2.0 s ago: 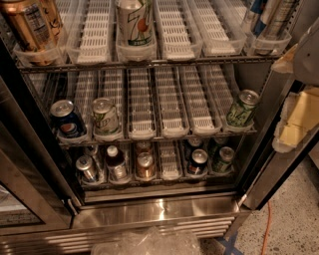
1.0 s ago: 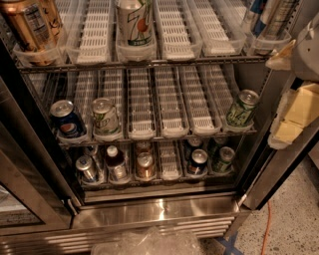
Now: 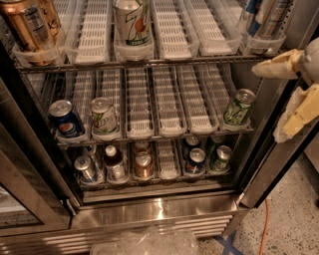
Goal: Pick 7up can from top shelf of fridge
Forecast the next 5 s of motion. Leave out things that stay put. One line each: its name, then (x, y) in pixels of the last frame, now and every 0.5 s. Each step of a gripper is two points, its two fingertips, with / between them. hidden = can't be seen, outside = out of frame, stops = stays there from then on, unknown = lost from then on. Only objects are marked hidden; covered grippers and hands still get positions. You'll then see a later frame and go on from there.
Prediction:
steel-framed glass fridge door: (286, 158) (286, 158) (286, 158) (286, 158) (286, 156) (286, 153) (286, 151) (286, 150) stops
robot gripper with yellow fingers: (253, 70)/(278, 140) (248, 77)/(268, 147) (235, 87)/(249, 156) (238, 89)/(249, 162) (234, 93)/(243, 177) (228, 96)/(236, 186) (219, 99)/(221, 187) (211, 96)/(208, 186) (208, 91)/(196, 179) (204, 86)/(184, 171) (196, 86)/(171, 167)

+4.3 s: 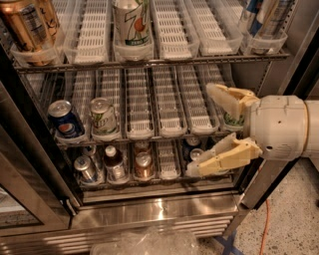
robot gripper with yellow fingers: (207, 87)/(188, 173) (199, 86)/(176, 169) (190, 85)/(163, 164) (186, 84)/(153, 160) (191, 81)/(149, 156) (196, 79)/(144, 151) (211, 81)/(150, 140) (227, 83)/(158, 127) (230, 76)/(157, 115) (231, 65)/(154, 103) (232, 59)/(153, 97)

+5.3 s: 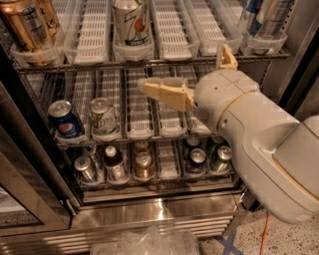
steel-framed glass fridge door: (293, 151) (293, 152) (295, 154) (296, 157) (298, 159) stops
robot gripper with yellow fingers: (222, 43)/(139, 84) (222, 40)/(137, 80) (218, 34)/(132, 72) (212, 25)/(125, 61) (206, 16)/(118, 51) (194, 14)/(110, 45) (192, 13)/(110, 45) (191, 13)/(109, 45) (187, 12)/(106, 44) (183, 12)/(101, 46) (182, 7)/(99, 43)

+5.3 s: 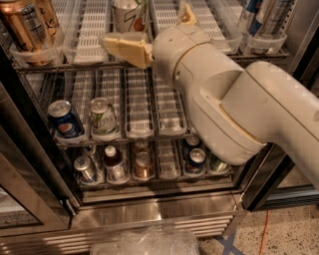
white and green 7up can: (133, 27) (133, 27) (133, 27) (133, 27) (133, 27) (132, 27) (130, 26) (131, 24) (129, 21) (128, 17) (128, 14)
steel-framed glass fridge door: (299, 160) (299, 160) (299, 160) (299, 160) (299, 160) (299, 160) (299, 160) (299, 161) (299, 163) (300, 165) (301, 167)
robot gripper with yellow fingers: (184, 2)/(100, 39) (175, 0)/(91, 34) (169, 0)/(90, 38) (165, 0)/(86, 38) (158, 1)/(87, 35) (150, 2)/(90, 30) (145, 2)/(95, 25) (148, 2)/(106, 18) (147, 1)/(103, 16) (147, 0)/(101, 13) (149, 0)/(99, 10)

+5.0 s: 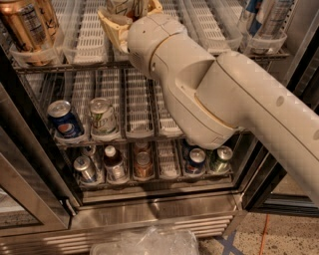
white and green 7up can: (128, 14) (127, 15) (127, 18) (126, 20) (122, 22) (120, 22) (116, 29) (114, 34) (116, 41) (117, 49) (117, 64)
white and green 7up can: hidden hidden hidden hidden hidden hidden (132, 11) (132, 13) (132, 16) (132, 20) (132, 23)
steel-framed glass fridge door: (301, 167) (301, 170) (300, 165) (299, 160) (299, 160) (299, 163) stops
robot gripper with yellow fingers: (149, 0)/(99, 10) (149, 0)/(99, 11) (149, 0)/(100, 15) (147, 0)/(100, 19) (144, 1)/(97, 21) (142, 0)/(94, 22) (139, 10)/(90, 34) (138, 16)/(88, 41) (139, 25)/(89, 47) (140, 35)/(89, 55) (140, 51)/(90, 70)

